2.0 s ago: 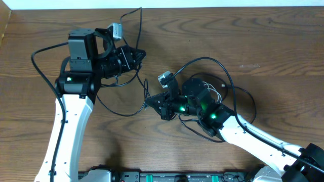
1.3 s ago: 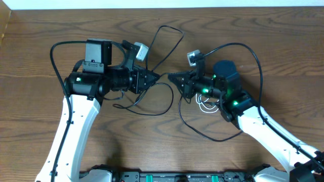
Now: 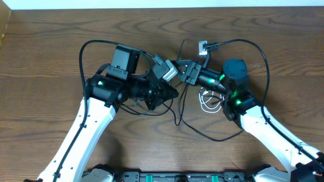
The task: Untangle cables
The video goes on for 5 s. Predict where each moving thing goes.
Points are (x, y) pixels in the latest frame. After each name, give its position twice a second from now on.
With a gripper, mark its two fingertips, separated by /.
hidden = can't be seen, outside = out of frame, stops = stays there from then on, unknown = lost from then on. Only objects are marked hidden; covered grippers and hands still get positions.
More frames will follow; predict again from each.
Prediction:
thin black cable: (165, 94) (192, 71) (220, 48) (286, 44) (305, 81) (306, 81) (304, 85) (301, 86) (298, 85) (296, 85) (295, 85)
black USB cable: (220, 105) (220, 104) (219, 103) (225, 99) stops
white cable: (210, 99) (212, 95) (214, 92) (238, 84) (264, 88) (267, 87) (269, 87) (269, 86) stops
robot's left gripper: (178, 93)/(178, 94) (163, 82)/(173, 94) (152, 66)/(171, 81) (150, 67)/(170, 80) (150, 68)/(170, 80) (150, 68)/(170, 80) (150, 68)/(170, 80) stops
robot's right gripper: (168, 64)/(172, 65) (177, 64)/(177, 64) (223, 3)/(223, 3) outside outside outside outside outside (316, 68)/outside (274, 54)/(294, 64) (253, 70)/(278, 70)

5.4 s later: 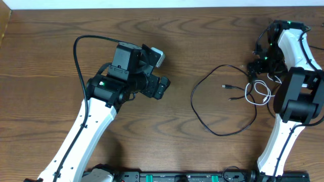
thin black cable: (295, 85) (294, 84) (291, 82) (291, 82) (291, 82) (291, 82) (291, 82) (291, 82) (298, 78) (298, 73) (296, 72)
white cable: (267, 85) (263, 80) (264, 40) (292, 12) (279, 16) (275, 20) (278, 23) stops
robot's right gripper: (251, 82)/(272, 80) (257, 80)/(257, 80) (268, 24)/(268, 24) outside outside (270, 5)/(295, 6) (280, 33)/(302, 36) (259, 71)/(272, 75) (269, 74)/(269, 74) outside outside

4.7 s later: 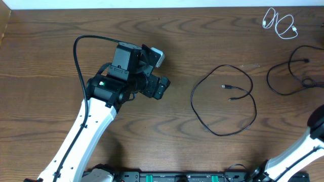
black USB cable: (227, 99) (227, 99) (227, 99) (227, 99) (227, 99) (227, 99) (210, 89) (190, 76) (194, 76) stops
robot's left gripper: (149, 72)/(169, 83) (149, 72)/(169, 83) (150, 68)/(171, 80) (153, 66)/(174, 77) (178, 81)/(199, 88) (185, 87)/(201, 92) (180, 85)/(181, 85) (148, 68)/(149, 68) (168, 77)/(176, 77) (147, 75)/(168, 74) (113, 72)/(135, 66)
robot's right gripper: outside outside outside outside (320, 36)/outside (312, 48)/outside (311, 49)/outside (275, 55)/(300, 70) (227, 77)/(249, 85) (206, 96)/(226, 99) (186, 111)/(201, 99)

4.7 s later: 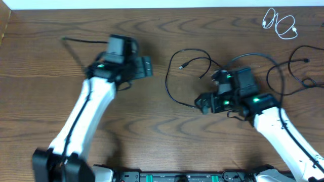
black USB cable: (196, 76) (196, 76) (197, 75) (201, 68) (209, 51) (216, 33) (220, 27) (221, 29) (219, 32) (214, 34) (214, 31)
robot's left gripper: (128, 69)/(149, 65) (112, 75)/(134, 68) (112, 81)/(134, 74) (104, 88)/(128, 81) stops
robot's right gripper: (194, 103)/(215, 98) (186, 113)/(200, 101) (187, 113)/(193, 106) (188, 103)/(188, 103) (204, 40)/(204, 40) (219, 1)/(219, 1) (208, 23)/(217, 18) (208, 12)/(227, 1) (213, 33)/(235, 23) (223, 53)/(238, 51) (229, 37)/(229, 37)

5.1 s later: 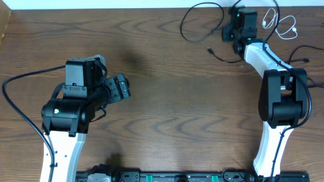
thin black cable: (296, 72) (296, 72) (296, 72) (296, 72) (296, 72) (296, 72) (296, 72) (296, 72) (300, 71) (310, 62) (310, 62)
black USB cable: (214, 31) (217, 33) (216, 32) (213, 27) (212, 24) (211, 21) stops
robot's right gripper: (230, 20)/(230, 20) (225, 17)/(225, 17) (229, 33)/(230, 33) (228, 15)/(228, 15) (218, 3)/(218, 3) (219, 37)/(222, 36) (238, 32)/(243, 31) (262, 76)/(262, 76) (282, 75)/(282, 75) outside outside

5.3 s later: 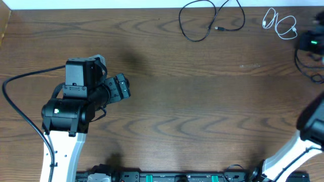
white cable: (279, 24) (279, 24) (279, 24) (279, 24) (279, 24) (279, 24) (279, 24) hidden hidden (288, 29) (288, 29)
robot's right gripper: (300, 36)/(300, 36) (290, 42)/(290, 42) (312, 55)/(312, 55) outside outside (292, 9)/(292, 9) (252, 24)/(252, 24) (279, 17)/(279, 17) (268, 2)/(268, 2) (207, 14)/(207, 14) (171, 29)/(171, 29)

